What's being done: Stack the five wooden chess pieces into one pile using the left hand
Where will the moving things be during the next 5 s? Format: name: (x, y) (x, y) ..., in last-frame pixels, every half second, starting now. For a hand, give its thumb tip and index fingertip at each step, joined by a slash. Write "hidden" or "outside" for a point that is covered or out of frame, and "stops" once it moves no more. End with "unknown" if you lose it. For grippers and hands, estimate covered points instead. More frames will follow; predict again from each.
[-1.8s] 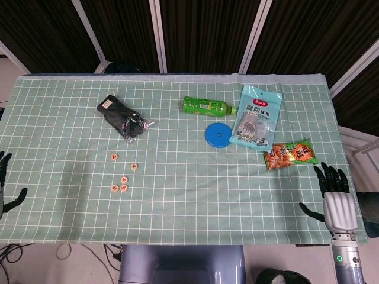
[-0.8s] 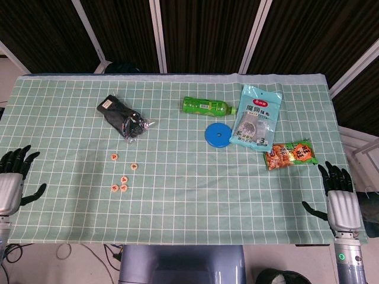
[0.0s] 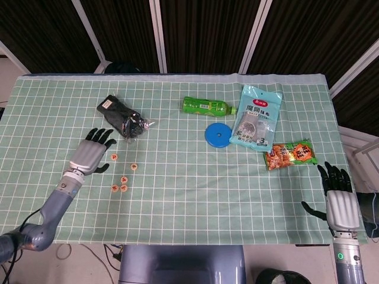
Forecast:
round wooden chess piece: (134, 167) (134, 167) (134, 167) (134, 167) (133, 167) (130, 165) (120, 168) (111, 179) (113, 184) (114, 186) (115, 187)
left robot hand: (108, 164)/(115, 142) (125, 168)/(131, 153) (132, 171)/(137, 158) (133, 171)/(137, 160) (132, 170)/(136, 162) (129, 169)/(133, 161) (118, 173)/(122, 164) (109, 183)/(113, 175) (110, 188)/(116, 180) (112, 190)/(117, 182) (112, 191)/(117, 183)
right robot hand: (302, 202)/(318, 165) (304, 201)/(320, 165) (304, 200)/(322, 164) (305, 200)/(323, 164) (305, 200)/(324, 164) (306, 199)/(325, 163) (305, 200)/(324, 164) (305, 200)/(325, 164) (307, 199)/(327, 163) stops

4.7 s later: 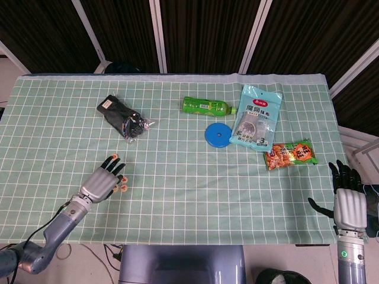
left robot hand: (113, 191)/(117, 183) (112, 191)/(117, 183) (112, 191)/(117, 183) (112, 191)/(117, 183) (111, 191)/(117, 182) (112, 192)/(119, 182) (112, 189)/(120, 178) (121, 183)/(129, 170) (124, 187)/(132, 175) (124, 191)/(131, 180) (122, 193)/(129, 184)
right robot hand: (309, 198)/(329, 163) (309, 198)/(330, 163) (309, 198)/(331, 162) (310, 197)/(332, 162) (311, 197)/(335, 162) (312, 197)/(336, 162) (312, 196)/(336, 162) (312, 196)/(336, 162) (313, 196)/(338, 162) (314, 195)/(339, 161) (315, 195)/(341, 161)

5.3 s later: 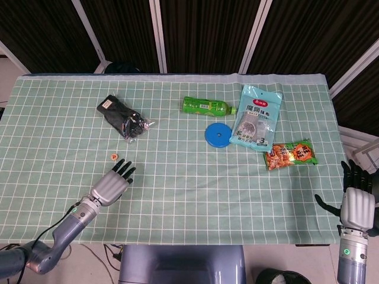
round wooden chess piece: hidden (123, 188) hidden hidden hidden (116, 185) stops
left robot hand: (122, 193)/(128, 185) (121, 192)/(126, 185) (121, 192)/(127, 185) (121, 192)/(128, 184) (120, 189)/(127, 181) (114, 189)/(120, 181) stops

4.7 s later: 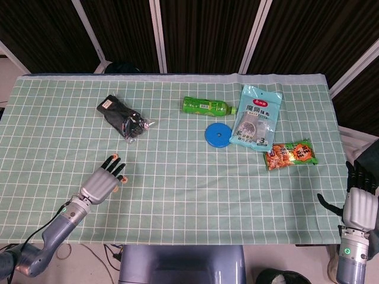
left robot hand: (111, 190)/(118, 182) (111, 190)/(118, 181) (114, 185)/(122, 174) (118, 186)/(125, 174) (119, 186)/(125, 175) (120, 186)/(127, 175) stops
right robot hand: (318, 194)/(347, 162) (318, 194)/(347, 162) (318, 194)/(347, 162) (318, 194)/(348, 161) (320, 193)/(349, 160) (321, 192)/(350, 160) (321, 192)/(351, 159) (322, 191)/(352, 159) (323, 191)/(354, 159) stops

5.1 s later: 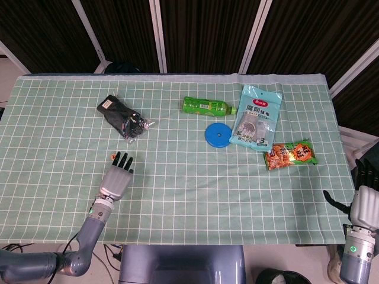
left robot hand: (122, 184)/(127, 176) (122, 184)/(127, 176) (122, 184)/(127, 176) (124, 183)/(129, 175) (129, 183)/(135, 175) (123, 181)/(129, 173) (112, 183)/(118, 175) (109, 186)/(115, 177) (110, 187)/(115, 179) stops

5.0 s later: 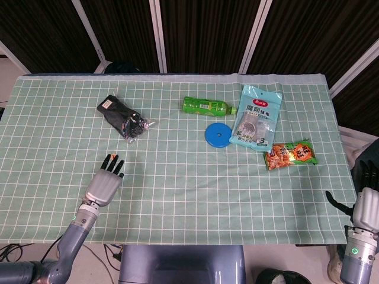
left robot hand: (111, 188)/(117, 180) (111, 188)/(117, 180) (111, 188)/(116, 180) (111, 188)/(117, 180) (109, 187)/(117, 177) (106, 179)/(113, 165) (110, 169)/(115, 153) (111, 166)/(116, 151) (113, 163)/(118, 149) (114, 162)/(118, 150) (111, 161)/(115, 151)

